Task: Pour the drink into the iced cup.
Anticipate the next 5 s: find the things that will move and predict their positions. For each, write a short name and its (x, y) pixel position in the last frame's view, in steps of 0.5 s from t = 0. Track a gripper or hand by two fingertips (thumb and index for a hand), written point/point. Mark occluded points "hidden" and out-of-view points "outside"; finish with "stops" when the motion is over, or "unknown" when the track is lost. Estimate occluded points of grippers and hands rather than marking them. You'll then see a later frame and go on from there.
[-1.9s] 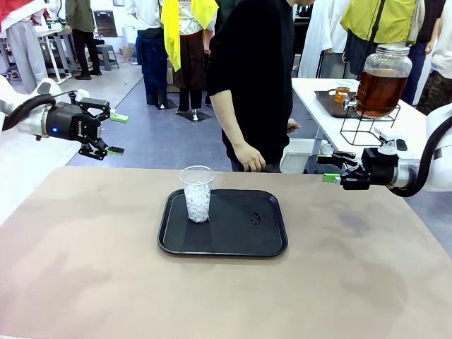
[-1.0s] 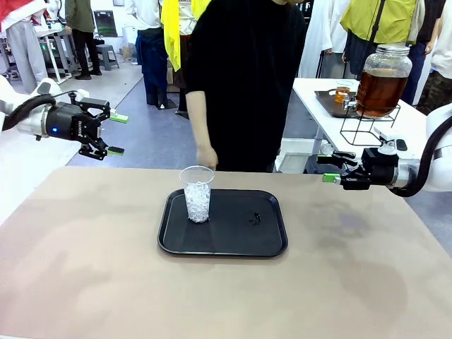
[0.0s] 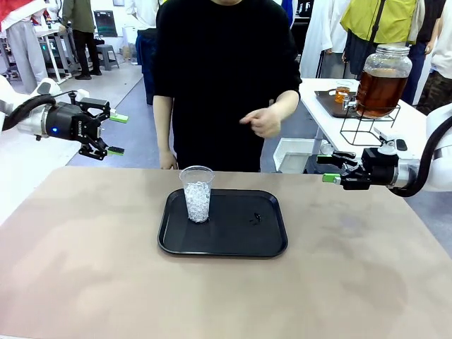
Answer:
hand on the right: (252, 123)/(240, 121) (216, 146)/(200, 165) (211, 152)/(196, 174) (211, 154)/(197, 176) (211, 153)/(198, 176) stops
robot's left gripper: (128, 122)/(125, 151) (128, 122)/(125, 151) (128, 122)/(125, 151) (128, 122)/(125, 151) (127, 129)/(130, 145) (124, 133)/(130, 147) (126, 139)/(133, 144) (136, 160)/(142, 151) (138, 168)/(144, 157) (138, 168)/(144, 157) (145, 180)/(151, 162)

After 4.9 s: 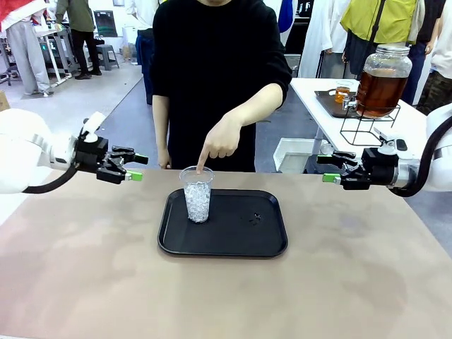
hand on the right: (212, 151)/(198, 173) (214, 153)/(201, 174) (214, 155)/(200, 176) (215, 155)/(200, 175) (227, 146)/(214, 160) (248, 144)/(241, 148) (256, 167)/(259, 171) (257, 169)/(260, 173) (258, 170)/(262, 176) stops
robot's left gripper: (142, 177)/(149, 161) (159, 189)/(163, 170) (168, 200)/(172, 181) (170, 201)/(174, 183) (171, 202)/(176, 184) (180, 203)/(184, 185) (187, 204)/(190, 186) (190, 204)/(193, 186) (196, 204)/(199, 188) (204, 205)/(206, 188) (209, 205)/(211, 190)

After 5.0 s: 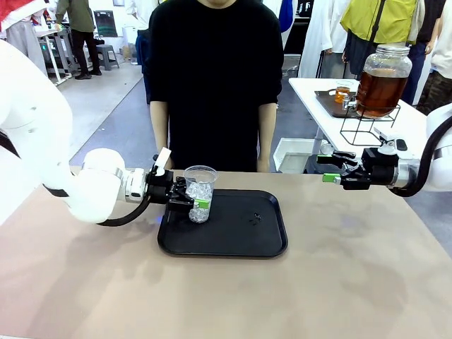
clear plastic cup with ice: (200, 194) (202, 191) (212, 177) (220, 157) (219, 149) stops
hand on the right: (258, 170)/(263, 177) (259, 170)/(263, 177) (260, 170)/(264, 177) (260, 170)/(265, 177) (261, 170)/(265, 176) (261, 169)/(266, 175) (260, 167)/(265, 171) (245, 129)/(238, 127) (224, 114)/(208, 113) (213, 120)/(202, 124) (211, 121)/(202, 126)
robot's left gripper: (209, 205)/(211, 190) (211, 201)/(212, 188) (224, 174)/(224, 161) (232, 157)/(231, 144) (231, 144)/(228, 132) stops

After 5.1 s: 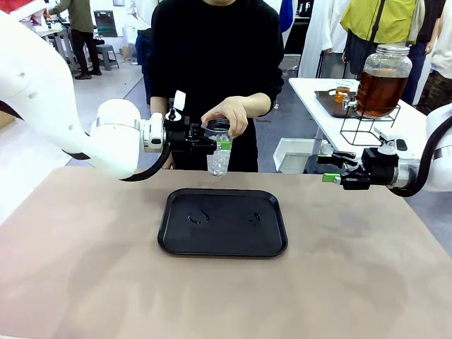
clear plastic cup with ice: (219, 147) (219, 147) (219, 147) (218, 148) (219, 147) (220, 148) (227, 144) (239, 138) (264, 126) (296, 113) (314, 114)
hand on the left: (174, 167)/(169, 172) (173, 167)/(169, 172) (173, 167)/(169, 173) (174, 167)/(170, 174) (174, 167)/(170, 174) (174, 167)/(170, 174) (177, 168)/(173, 174) (182, 169)/(178, 175) (219, 154)/(215, 161) (292, 117)/(289, 124) (323, 110)/(323, 121)
hand on the right: (211, 121)/(202, 126) (211, 121)/(202, 126) (211, 121)/(202, 126) (211, 122)/(202, 127) (214, 120)/(205, 126) (218, 120)/(207, 128) (226, 117)/(216, 125) (237, 111)/(229, 119) (259, 104)/(254, 109) (286, 96)/(286, 102) (303, 100)/(308, 102)
robot's left gripper: (231, 145)/(228, 133) (231, 145)/(228, 133) (231, 145)/(228, 133) (222, 146)/(219, 132) (188, 155)/(188, 142) (142, 175)/(145, 158) (130, 180)/(135, 162) stops

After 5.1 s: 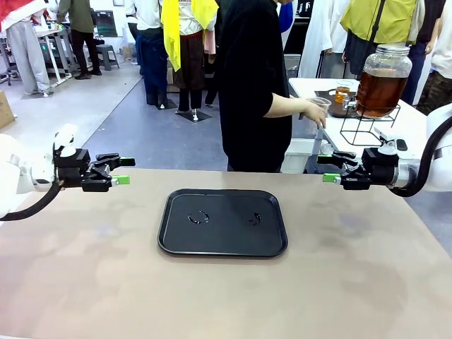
clear plastic cup with ice: (316, 117) (327, 121) (333, 120) stops
hand on the left: (324, 113)/(325, 126) (344, 97)/(347, 95) (349, 94)/(353, 90) (348, 95)/(352, 91) (349, 95)/(353, 93) stops
hand on the right: (305, 102)/(311, 102) (326, 113)/(335, 107) (332, 113)/(341, 106) stops

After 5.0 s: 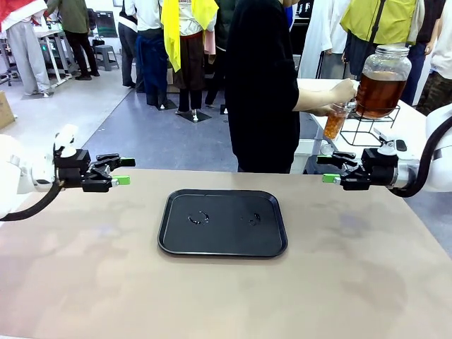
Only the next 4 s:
clear plastic cup with ice: (336, 120) (335, 120) (329, 121) (321, 117) (330, 96) (345, 90) (351, 95) stops
hand on the left: (350, 97)/(355, 94) (347, 100)/(351, 94) (351, 98)/(354, 100) (342, 111)/(343, 120) (318, 138)/(317, 148) (300, 155)/(296, 164) (288, 165)/(283, 172) (271, 172)/(265, 178) (262, 173)/(256, 181)
hand on the right: (335, 113)/(343, 106) (333, 113)/(342, 106) (328, 113)/(337, 107) (319, 108)/(326, 102) (330, 89)/(335, 83) (348, 86)/(353, 79) (351, 93)/(356, 86) outside outside

